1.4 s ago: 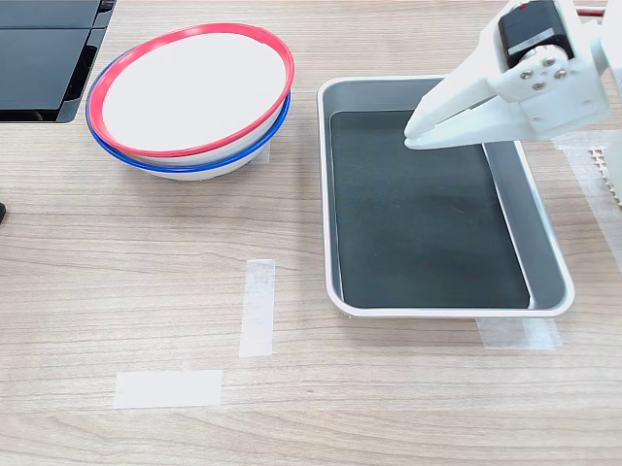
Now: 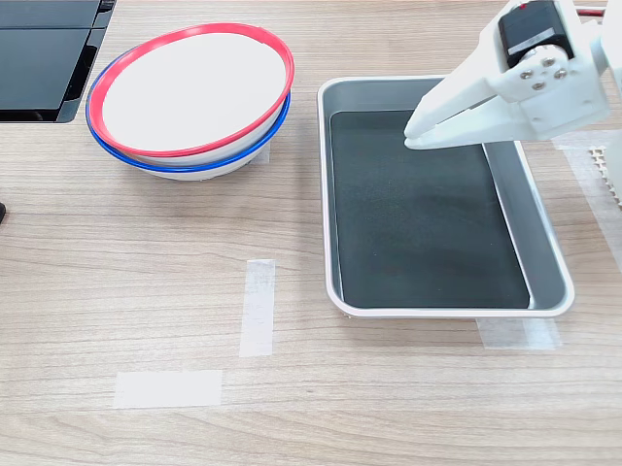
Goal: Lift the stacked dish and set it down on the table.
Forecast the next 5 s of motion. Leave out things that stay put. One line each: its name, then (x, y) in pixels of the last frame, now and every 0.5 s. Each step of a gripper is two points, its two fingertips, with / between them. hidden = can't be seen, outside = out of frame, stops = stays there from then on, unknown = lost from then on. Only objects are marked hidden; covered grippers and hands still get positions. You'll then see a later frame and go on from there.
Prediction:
white bowl with red rim: (191, 94) (191, 94) (191, 94) (189, 93) (177, 87) (164, 82) (136, 60) (59, 14) (36, 36) (91, 176) (127, 252)
white robot gripper: (406, 134)/(407, 145) (376, 86)/(395, 105) (280, 31)/(320, 57) (258, 51)/(299, 79) (244, 53)/(281, 88) (238, 54)/(263, 88) (240, 39)/(249, 72) outside (141, 10)/(158, 45) (213, 117)/(225, 153) (250, 189)/(263, 213)

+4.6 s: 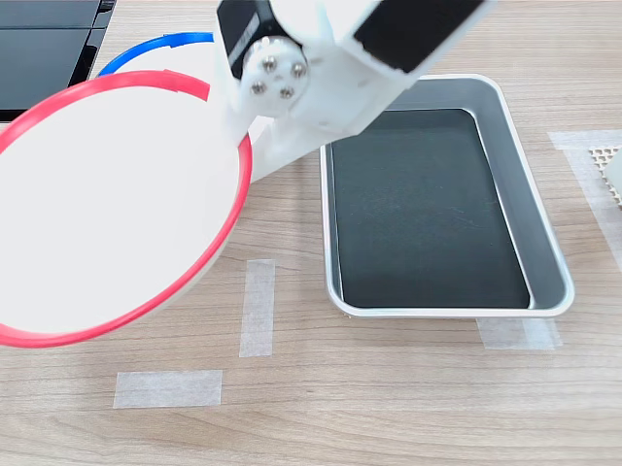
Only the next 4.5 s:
white bowl with red rim: (105, 209) (133, 263) (137, 288) (141, 294) (153, 300) (157, 299) stops
white robot gripper: (231, 144)/(241, 181) (255, 201)/(268, 221) (259, 228)/(273, 240) (258, 233)/(273, 244) (263, 234)/(280, 242) (272, 194)/(289, 196) (318, 71)/(320, 80) (400, 137)/(400, 148) (406, 144)/(407, 153) (406, 144)/(407, 153)

